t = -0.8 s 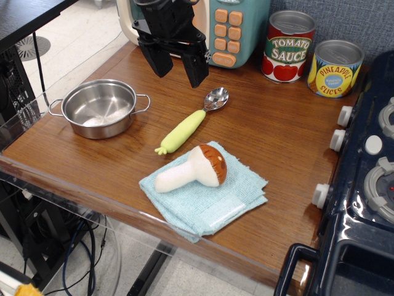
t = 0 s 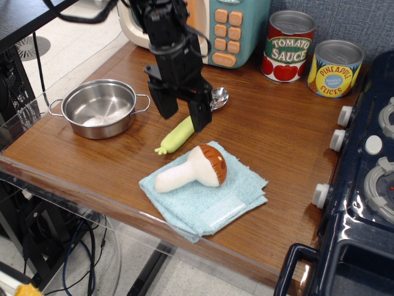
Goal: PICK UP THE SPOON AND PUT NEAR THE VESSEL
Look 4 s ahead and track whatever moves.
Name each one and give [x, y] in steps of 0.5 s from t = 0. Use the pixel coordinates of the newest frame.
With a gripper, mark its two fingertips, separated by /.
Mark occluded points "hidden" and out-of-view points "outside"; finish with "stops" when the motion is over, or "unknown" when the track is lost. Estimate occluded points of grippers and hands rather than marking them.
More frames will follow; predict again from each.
spoon with light green handle: [191, 121] [191, 121] [189, 120] [191, 88] [211, 71] [237, 72] [260, 104] [263, 105] [264, 105]
black robot gripper: [169, 117]/[201, 129] [171, 129]/[197, 142] [170, 131]/[190, 141] [172, 97]/[186, 107] [189, 76]/[197, 87] [212, 74]/[214, 85] [239, 102]/[236, 113] [244, 103]/[242, 114] [247, 98]/[243, 119]

